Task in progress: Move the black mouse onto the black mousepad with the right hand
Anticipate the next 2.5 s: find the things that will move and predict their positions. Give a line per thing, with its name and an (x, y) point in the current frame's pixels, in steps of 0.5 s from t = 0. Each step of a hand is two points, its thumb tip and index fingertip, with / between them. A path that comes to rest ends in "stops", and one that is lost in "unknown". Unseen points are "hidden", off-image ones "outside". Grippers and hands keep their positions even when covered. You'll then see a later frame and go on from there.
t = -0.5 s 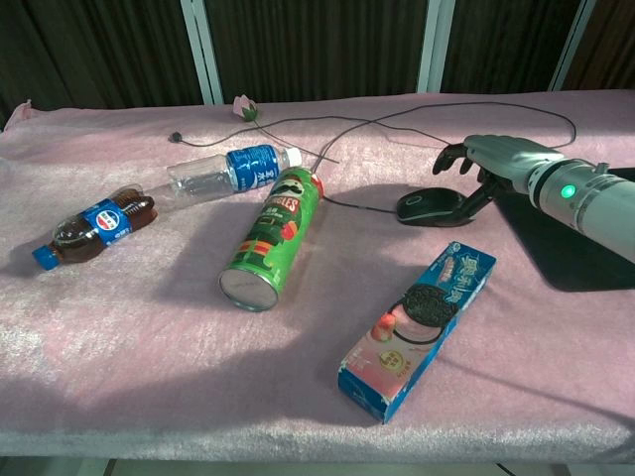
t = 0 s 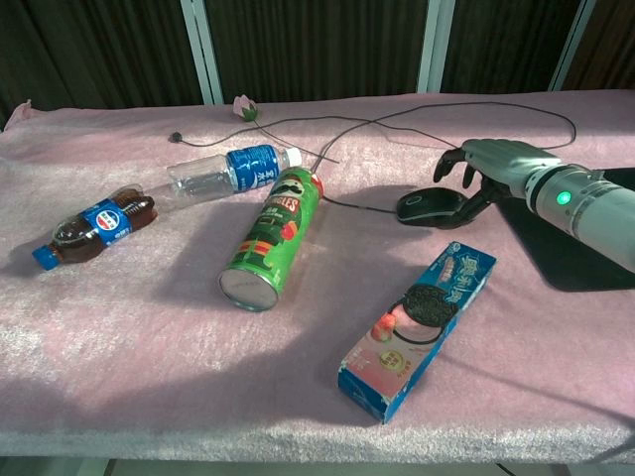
black wired mouse: (435, 207) (450, 190) (564, 169) (622, 214) stops
five-fingered robot hand: (440, 225)/(436, 180) (452, 207)/(460, 176) (562, 188)/(579, 156) outside (633, 210)/(626, 150) outside

